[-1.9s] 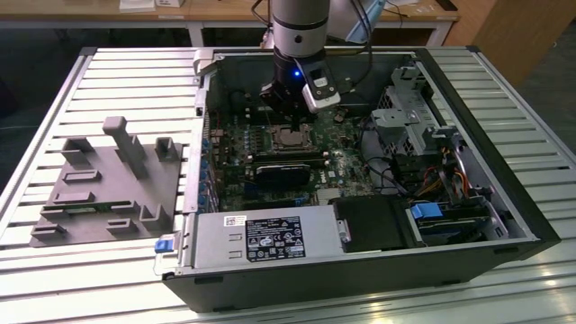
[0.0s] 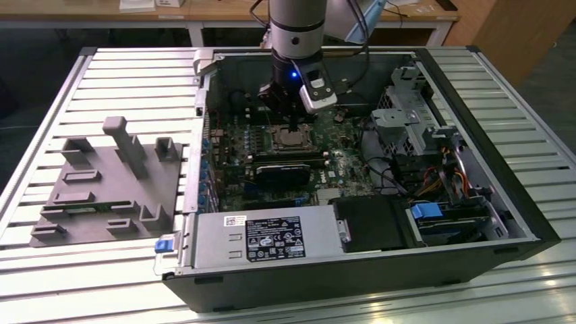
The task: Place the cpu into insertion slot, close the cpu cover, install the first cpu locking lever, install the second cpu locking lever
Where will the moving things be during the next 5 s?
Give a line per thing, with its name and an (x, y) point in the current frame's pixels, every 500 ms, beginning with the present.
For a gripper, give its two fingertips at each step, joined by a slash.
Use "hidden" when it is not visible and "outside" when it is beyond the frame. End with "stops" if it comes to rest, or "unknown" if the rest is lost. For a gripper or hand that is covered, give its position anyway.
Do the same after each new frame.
gripper: (294, 133)/(294, 133) (294, 133)/(294, 133) (290, 133)/(290, 133) (284, 133)/(284, 133) (277, 134)/(277, 134) (269, 134)/(269, 134) (266, 133)/(266, 133) (263, 131)/(263, 131) (261, 127)/(261, 127) (260, 123)/(260, 123) (260, 120)/(260, 120)

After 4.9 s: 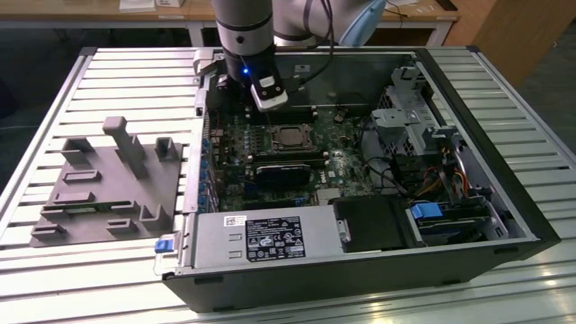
metal cpu locking lever: (266, 112) (266, 112) (266, 112) (266, 112) (267, 112) (270, 111) (279, 115) (286, 119) stops
gripper: (260, 121)/(260, 121) (259, 117)/(259, 117) (258, 114)/(258, 114) (258, 111)/(258, 111) (259, 111)/(259, 111) (265, 111)/(264, 111) (274, 111)/(274, 111) (281, 110)/(281, 110) (282, 110)/(282, 110) (285, 110)/(285, 110) (288, 111)/(288, 111)

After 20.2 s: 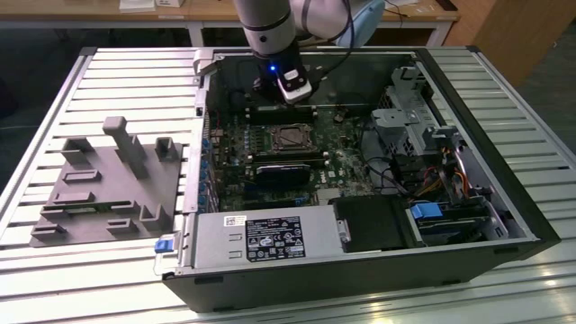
gripper: (294, 118)/(293, 118) (293, 122)/(293, 122) (293, 125)/(293, 125) (292, 128)/(292, 128) (291, 131)/(291, 131) (291, 134)/(291, 134) stops

